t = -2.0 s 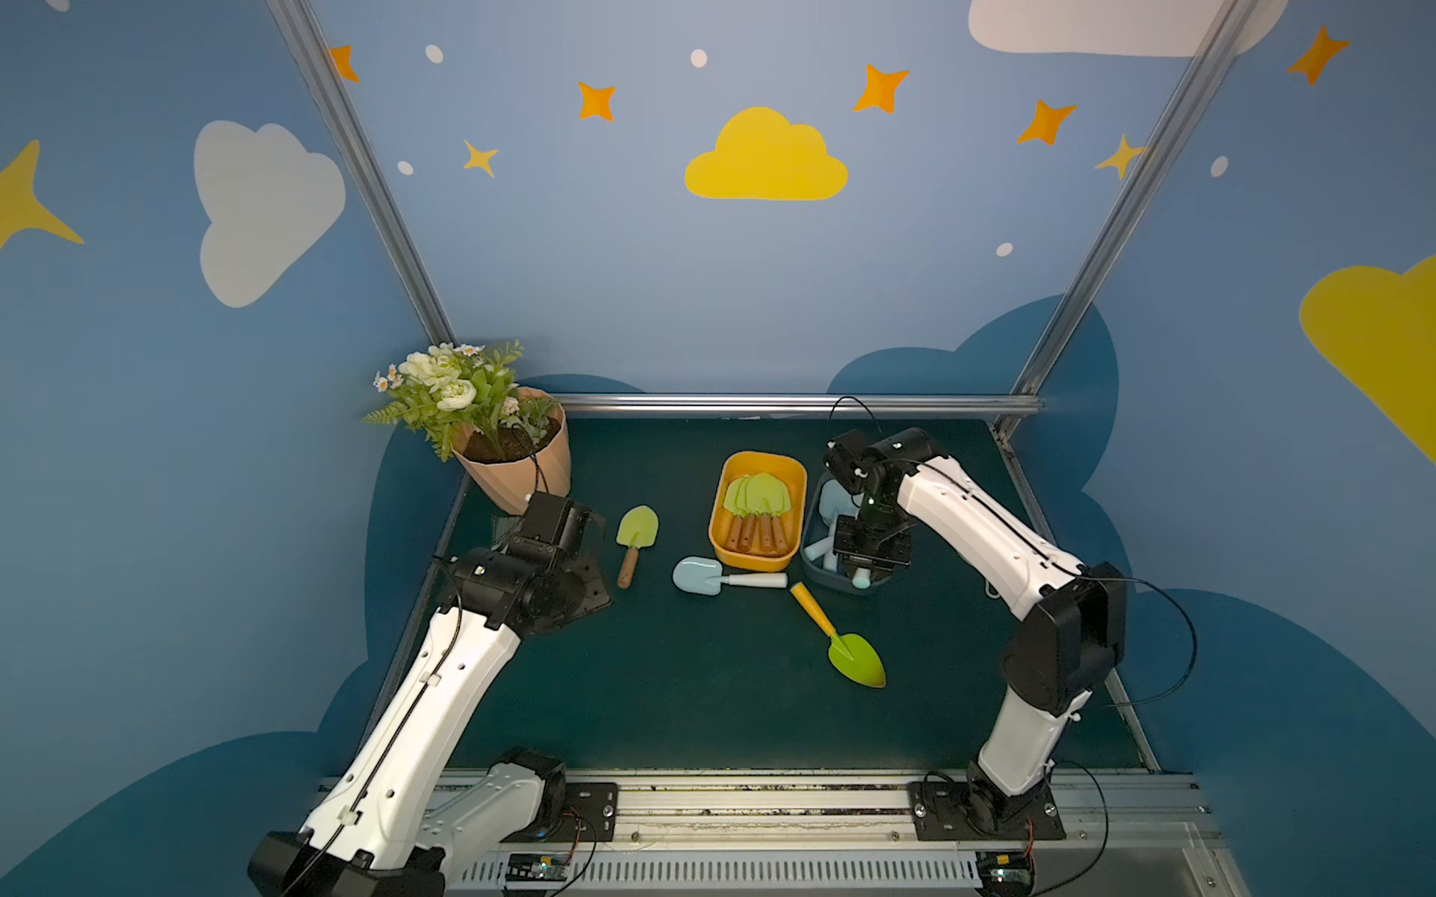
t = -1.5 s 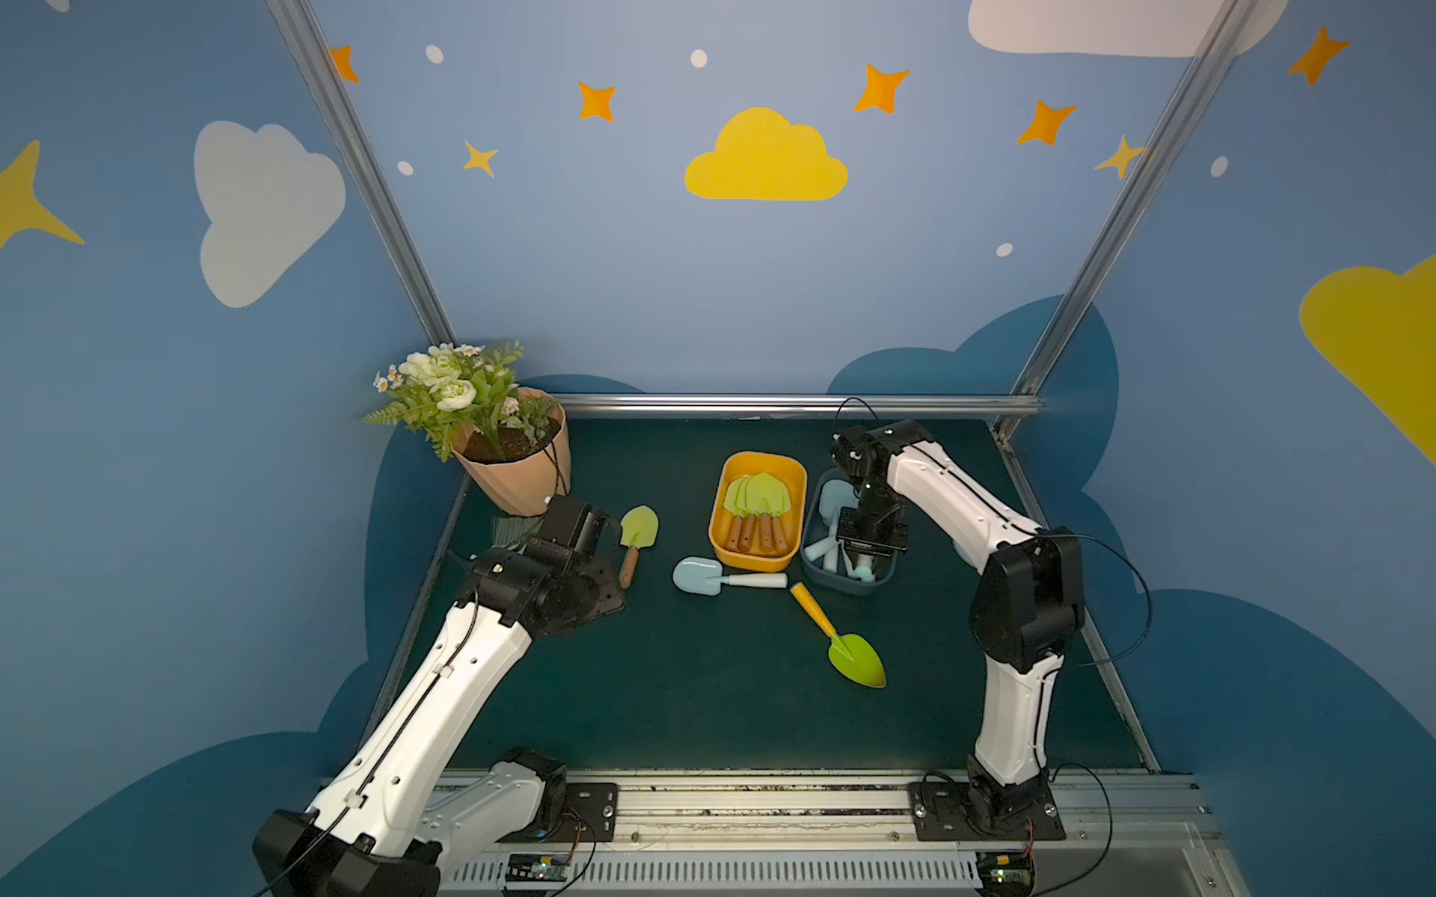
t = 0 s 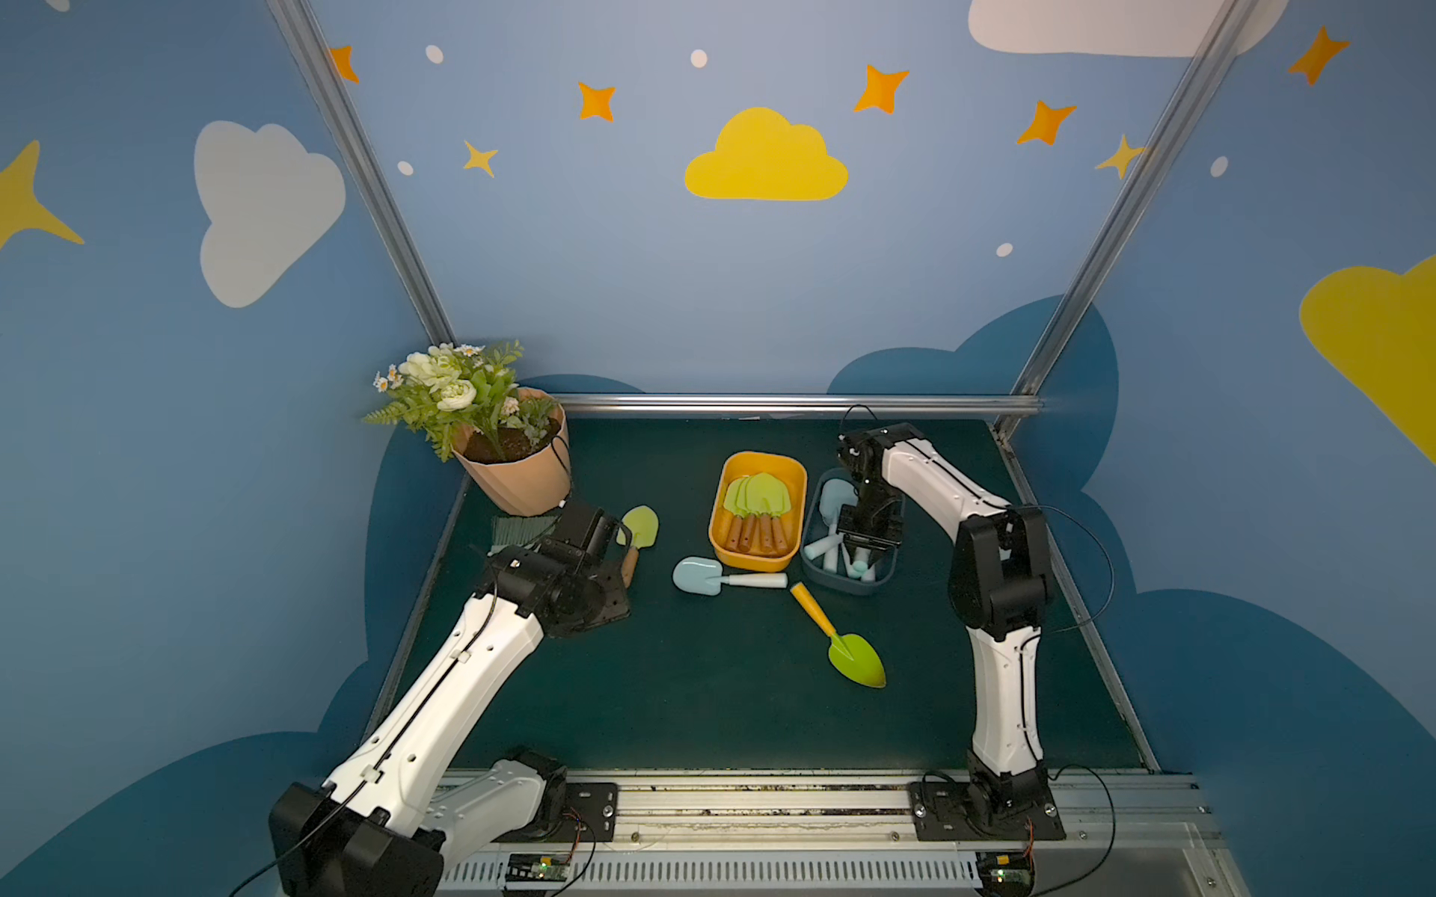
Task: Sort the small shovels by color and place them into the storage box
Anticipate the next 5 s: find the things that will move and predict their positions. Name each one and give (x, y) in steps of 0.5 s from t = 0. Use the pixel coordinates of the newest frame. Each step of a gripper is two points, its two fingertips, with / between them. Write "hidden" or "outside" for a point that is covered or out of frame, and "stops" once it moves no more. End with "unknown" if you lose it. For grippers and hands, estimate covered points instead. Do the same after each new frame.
left gripper: (586, 605)/(622, 601) (588, 605)/(623, 601) (598, 606)/(633, 602) (610, 607)/(644, 603) (619, 603)/(653, 599) (619, 580)/(654, 578) (619, 556)/(655, 556) (618, 559)/(651, 560) (616, 562)/(646, 564) stops
right gripper: (859, 552)/(873, 554) (854, 552)/(878, 554) (869, 543)/(896, 546) (888, 533)/(917, 537) (907, 530)/(936, 536) (920, 559)/(948, 567) (933, 588)/(960, 599) (930, 585)/(957, 597) stops

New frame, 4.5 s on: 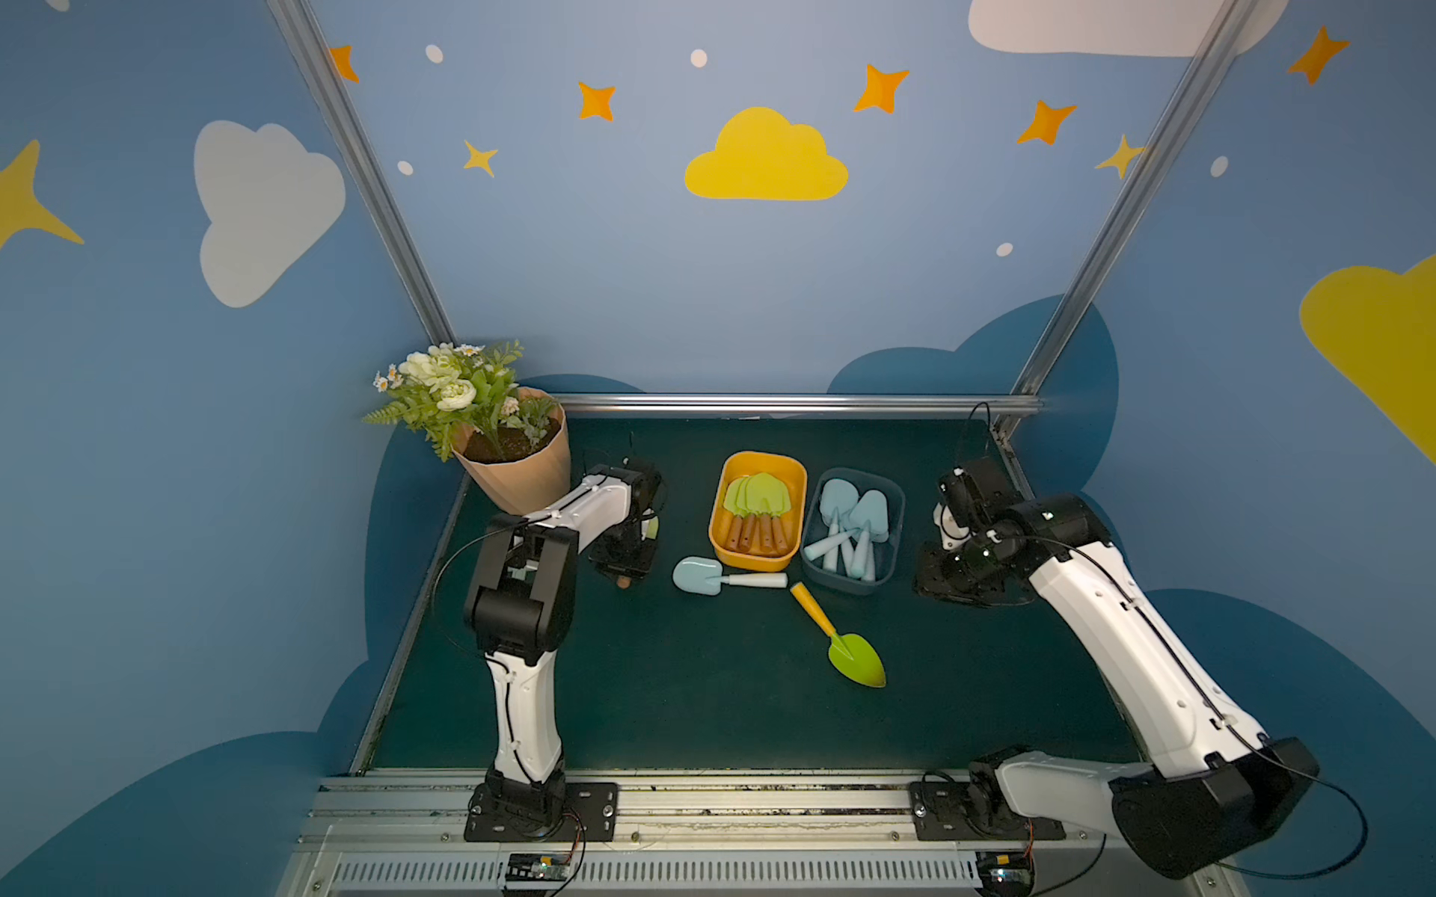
green shovel with wooden handle: (635, 543) (636, 541) (637, 539) (651, 526) (729, 486) (777, 485) (776, 497) (767, 508) stops
left gripper: (615, 565)/(642, 567) (618, 564)/(637, 566) (621, 562)/(633, 564) (635, 549)/(648, 551) (712, 514)/(725, 516) (761, 512)/(775, 514) (761, 520)/(774, 523) (752, 528)/(765, 530) (754, 531)/(765, 534) (750, 531)/(769, 534) (748, 522)/(770, 524)
right gripper: (924, 581)/(951, 592) (923, 581)/(950, 592) (923, 582)/(950, 593) (925, 589)/(952, 600) (926, 595)/(953, 608) stops

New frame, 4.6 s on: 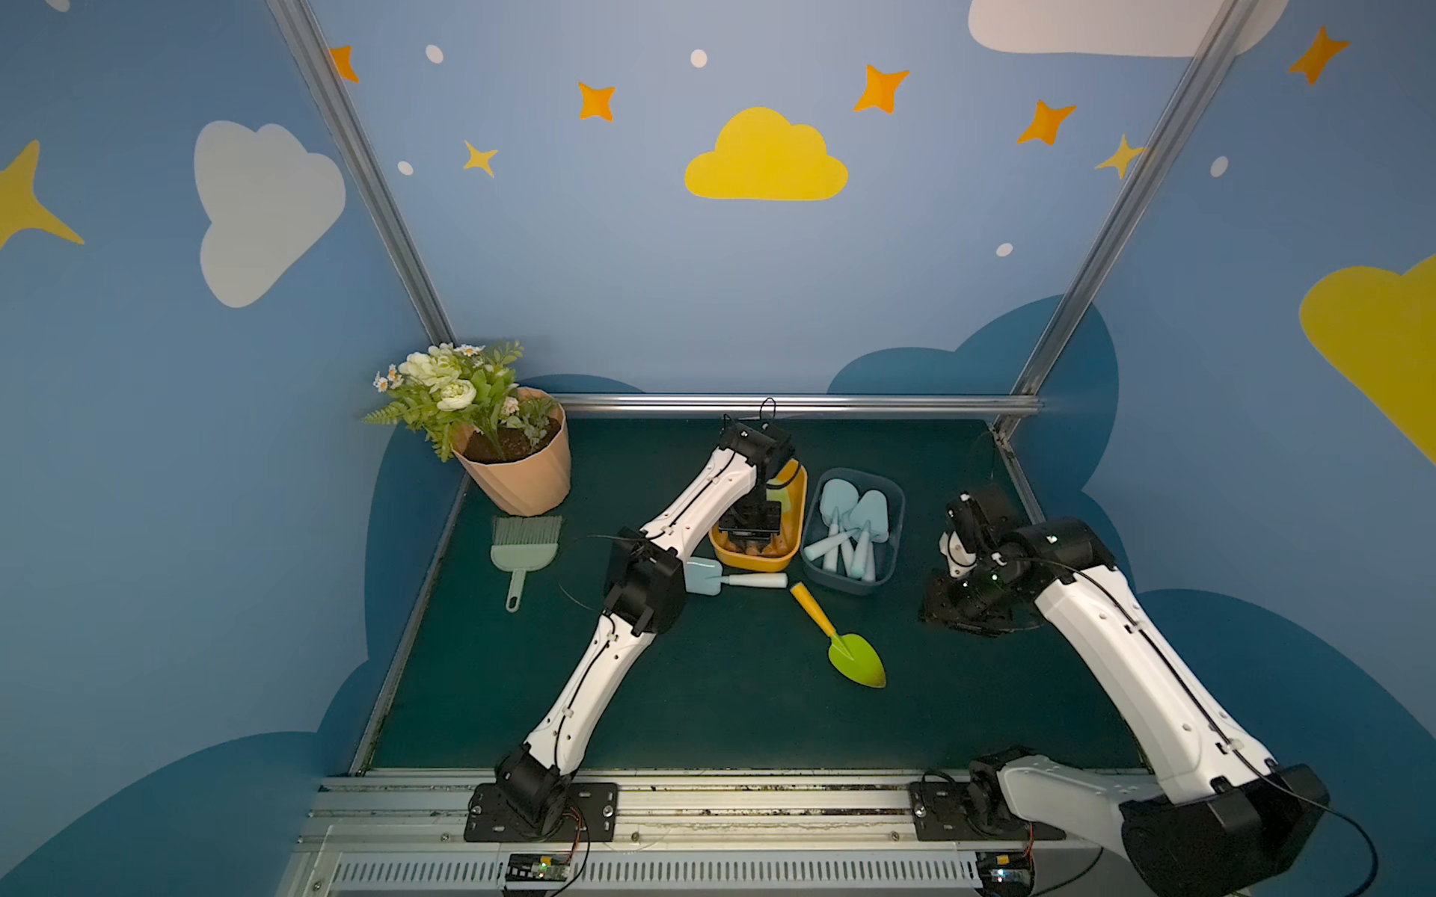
left gripper: (749, 531)/(770, 534) (747, 519)/(770, 521) (745, 507)/(770, 509) (722, 521)/(748, 525) (721, 546)/(747, 546) (745, 573)/(770, 567) (769, 601)/(792, 588) (789, 616)/(812, 599) (802, 622)/(824, 605) stops
right gripper: (929, 605)/(956, 619) (929, 605)/(956, 619) (929, 605)/(956, 619) (906, 611)/(931, 628) (897, 614)/(921, 632) (903, 618)/(927, 636) (909, 622)/(933, 640) (926, 626)/(950, 644) (945, 629)/(970, 647) stops

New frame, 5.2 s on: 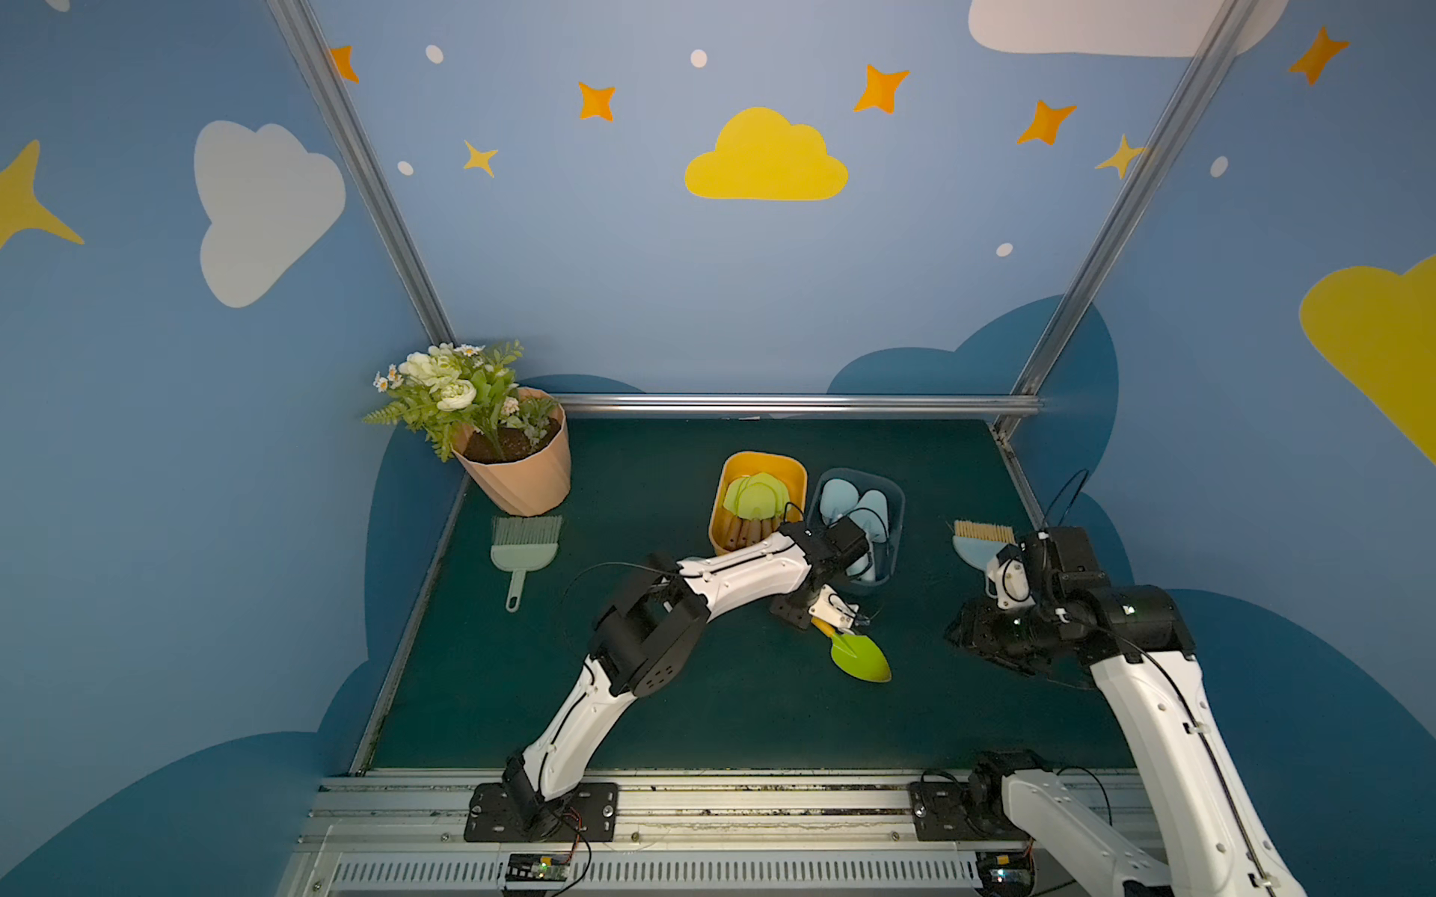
green shovel with yellow handle: (844, 641) (841, 641) (832, 655) (821, 638) (769, 570) (751, 514) (743, 507) stops
left gripper: (808, 619)/(817, 610) (799, 626)/(805, 614) (790, 641)/(797, 630) (777, 638)/(780, 626) (740, 581)/(748, 586) (735, 530)/(746, 535) stops

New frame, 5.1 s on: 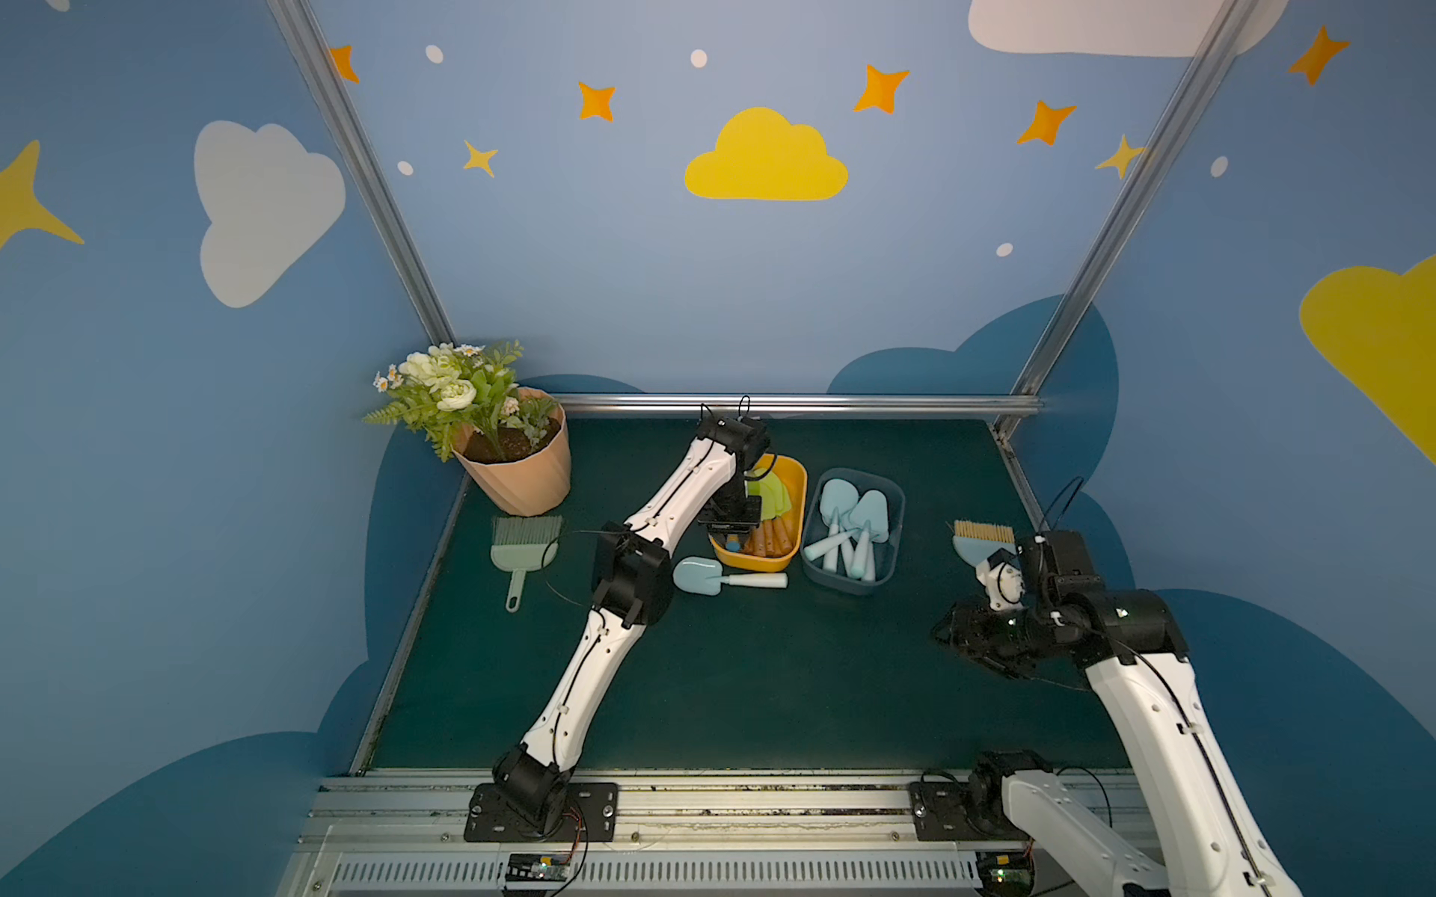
left gripper: (729, 527)/(740, 529) (727, 529)/(743, 531) (722, 529)/(747, 531) (693, 534)/(719, 537) (665, 539)/(691, 543) (615, 577)/(645, 577) (587, 603)/(618, 600) stops
right gripper: (940, 635)/(965, 653) (940, 635)/(965, 653) (940, 635)/(965, 653) (911, 628)/(936, 649) (882, 622)/(907, 645) (834, 614)/(847, 640) (795, 600)/(799, 627) (777, 583)/(780, 610) (770, 570)/(771, 598) (765, 570)/(763, 594) (763, 579)/(759, 595)

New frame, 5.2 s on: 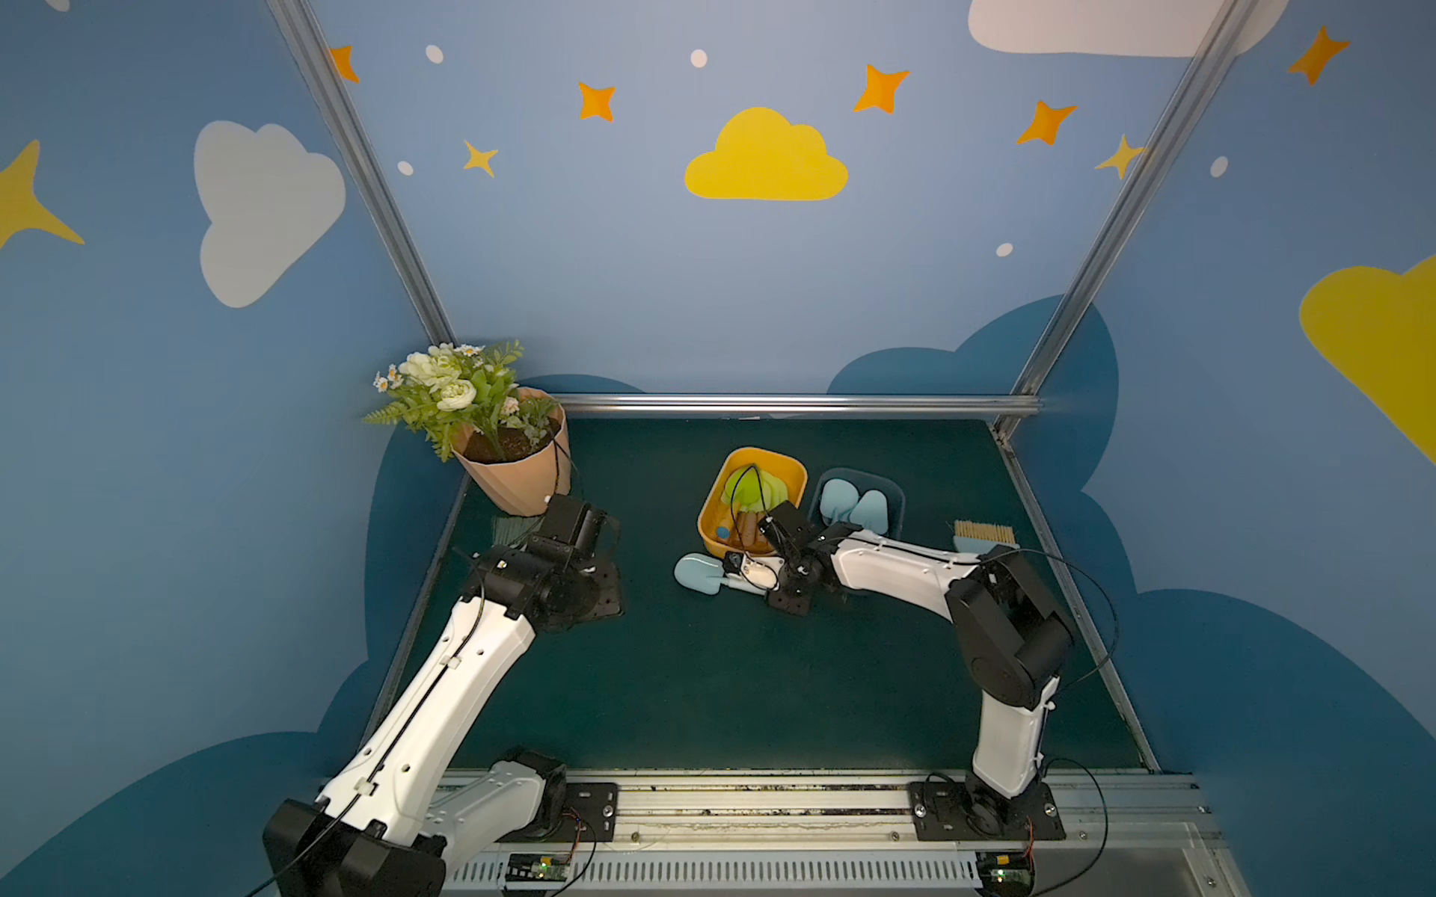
light blue shovel with white handle: (725, 581) (727, 583) (727, 583) (727, 583) (729, 593) (736, 626) (787, 592) (856, 533) (876, 531) (865, 526) (859, 520)
right gripper: (763, 583)/(758, 597) (761, 587)/(757, 600) (759, 584)/(753, 603) (763, 588)/(757, 603) (766, 600)/(760, 611) (778, 628)/(773, 640) (822, 601)/(816, 613) (878, 550)/(868, 558) (892, 547)/(879, 551) (873, 541)/(859, 544) (866, 536)/(853, 538)

